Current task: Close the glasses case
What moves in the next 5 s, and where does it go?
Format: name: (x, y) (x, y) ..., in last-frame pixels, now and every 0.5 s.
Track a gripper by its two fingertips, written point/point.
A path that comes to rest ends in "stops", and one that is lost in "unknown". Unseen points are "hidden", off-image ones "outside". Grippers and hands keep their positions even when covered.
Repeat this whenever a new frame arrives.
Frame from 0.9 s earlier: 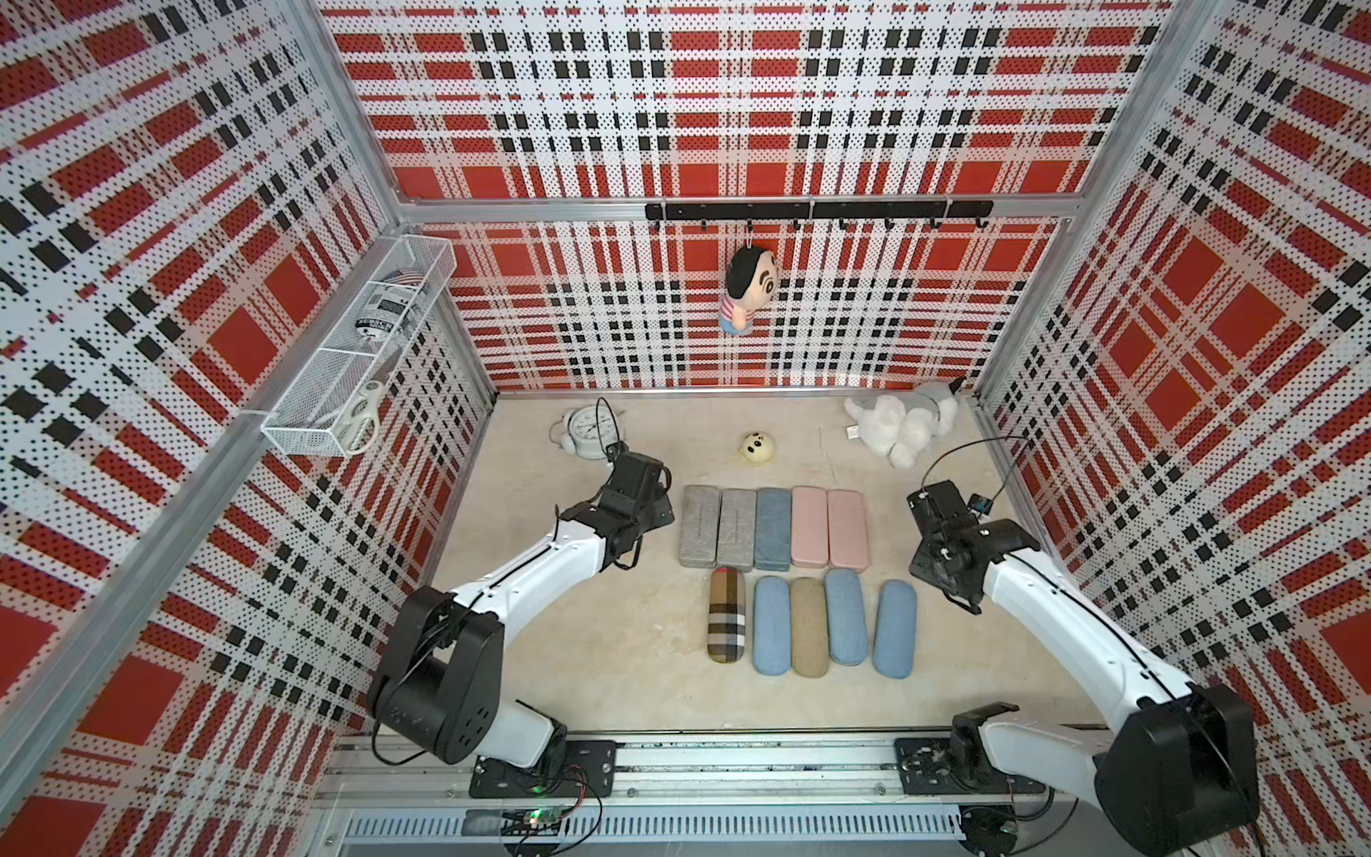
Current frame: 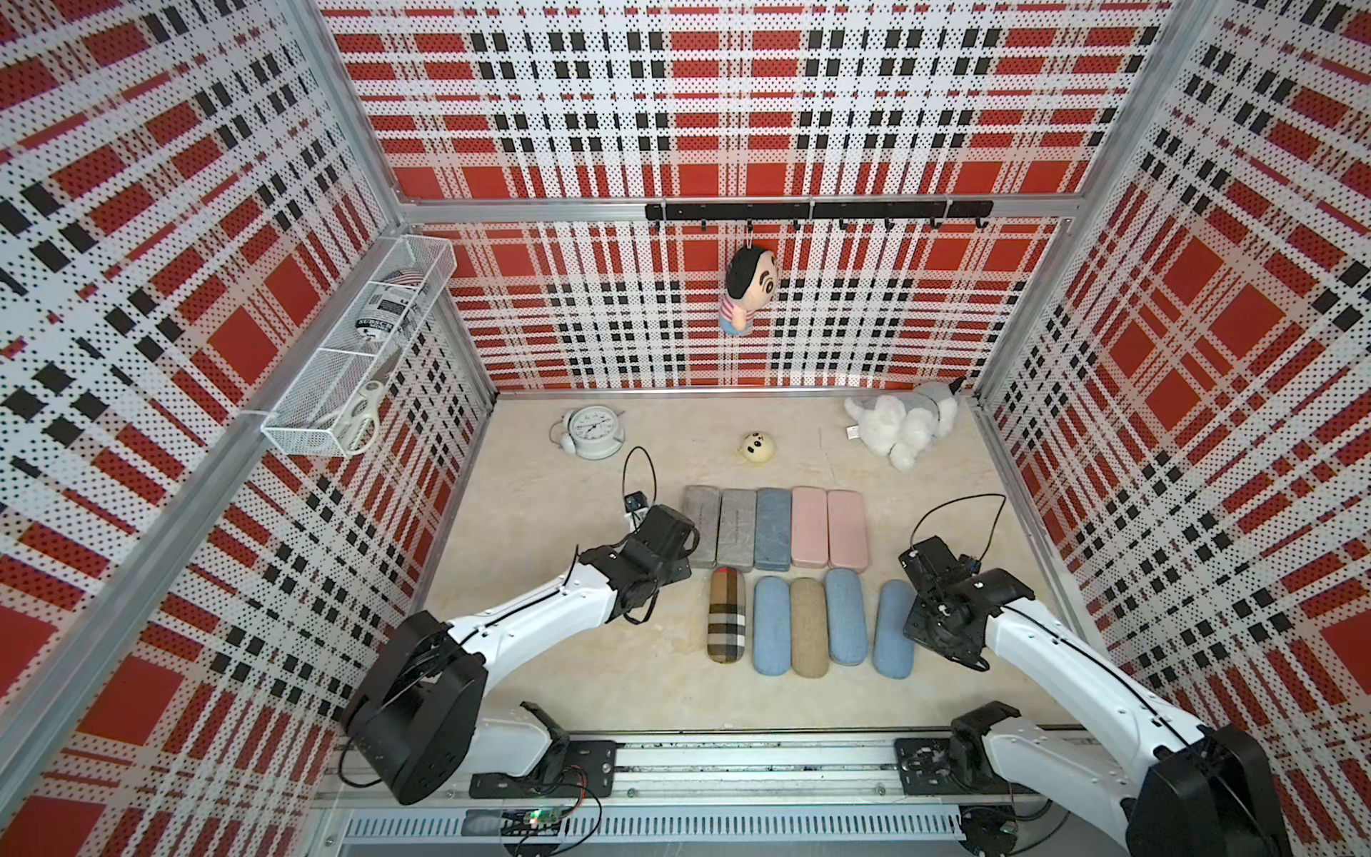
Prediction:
brown plaid glasses case: (726, 613) (726, 613) (722, 613) (707, 613) (694, 613) stops
light blue glasses case: (771, 626) (770, 625) (762, 623) (744, 621) (733, 621) stops
tan glasses case: (810, 626) (809, 626) (799, 625) (782, 623) (769, 621) stops
light blue glasses case: (846, 615) (845, 615) (837, 615) (819, 612) (805, 611) stops
light blue glasses case: (895, 628) (889, 627) (876, 623) (857, 618) (844, 615) stops
robot's left gripper: (665, 558)/(668, 557) (669, 578)/(672, 577) (677, 588)/(679, 587) (679, 589)/(682, 589) (674, 592)/(676, 591) (663, 584)/(666, 583) (578, 543)/(628, 516) (512, 536)/(562, 503) (490, 550)/(542, 520) (499, 519)/(552, 495) (504, 536)/(558, 515)
robot's right gripper: (935, 638)/(936, 638) (914, 636)/(915, 637) (900, 624)/(901, 624) (878, 621)/(878, 621) (865, 614)/(866, 614) (888, 600)/(888, 600) (882, 547)/(944, 567) (886, 525)/(947, 539) (883, 514)/(942, 524) (899, 504)/(957, 515) (919, 512)/(979, 523)

